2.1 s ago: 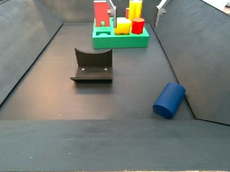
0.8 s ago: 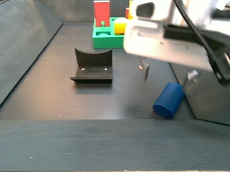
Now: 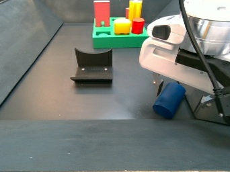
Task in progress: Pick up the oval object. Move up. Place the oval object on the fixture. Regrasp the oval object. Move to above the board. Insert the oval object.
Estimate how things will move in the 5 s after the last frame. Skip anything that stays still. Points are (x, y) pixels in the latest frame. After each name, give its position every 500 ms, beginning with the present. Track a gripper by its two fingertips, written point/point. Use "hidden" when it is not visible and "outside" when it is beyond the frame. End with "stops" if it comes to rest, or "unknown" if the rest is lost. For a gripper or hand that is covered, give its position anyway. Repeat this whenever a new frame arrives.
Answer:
blue oval peg: (169, 100) (169, 100) (168, 100) (164, 97) (162, 96) (160, 94) (162, 90) (164, 80) (167, 70) (172, 56) (171, 40)
gripper: (159, 95)/(193, 110) (159, 94)/(190, 110) (155, 92)/(185, 107) (148, 88)/(174, 102) (154, 91)/(165, 97) (154, 91)/(166, 98) (156, 87)/(168, 93) (158, 78)/(171, 85) (159, 69)/(173, 76) (163, 56)/(178, 63) (168, 39)/(184, 45)

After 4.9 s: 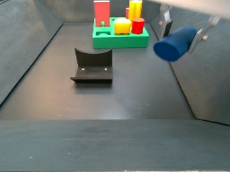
blue oval peg: (175, 44) (156, 23) (141, 11) (128, 6) (114, 12) (103, 14) (95, 16) (95, 33) (94, 52) (93, 56) (93, 56)
gripper: (167, 43)/(184, 49) (148, 23)/(164, 27) (131, 11)/(146, 13) (118, 7)/(133, 7) (106, 15)/(120, 15) (96, 16)/(110, 17) (86, 16)/(100, 16) (87, 36)/(100, 36) (87, 56)/(99, 56) (87, 58)/(98, 58) (77, 50)/(104, 50)

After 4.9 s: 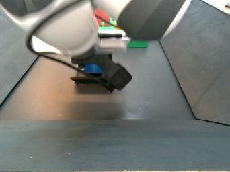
gripper: (78, 53)/(104, 53) (74, 35)/(103, 35) (73, 12)/(103, 11) (75, 5)/(105, 3) (75, 7)/(105, 4) (75, 8)/(106, 5) (75, 7)/(107, 4) (75, 5)/(107, 3) (75, 7)/(108, 5) (80, 33)/(109, 31) (82, 50)/(108, 48)

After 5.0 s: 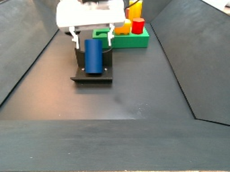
blue oval peg: (93, 56) (94, 56) (92, 33) (90, 15) (88, 1) hidden hidden hidden hidden hidden hidden
gripper: (82, 50)/(108, 48) (89, 58)/(100, 57) (87, 35)/(99, 35) (84, 12)/(97, 12) outside outside outside outside outside outside outside

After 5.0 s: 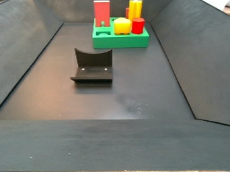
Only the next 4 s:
blue oval peg: hidden hidden (116, 1) (116, 3) (118, 7) (119, 8) stops
gripper: outside outside outside (111, 1)/(118, 3) (116, 8)/(124, 10) (114, 10)/(121, 11) stops

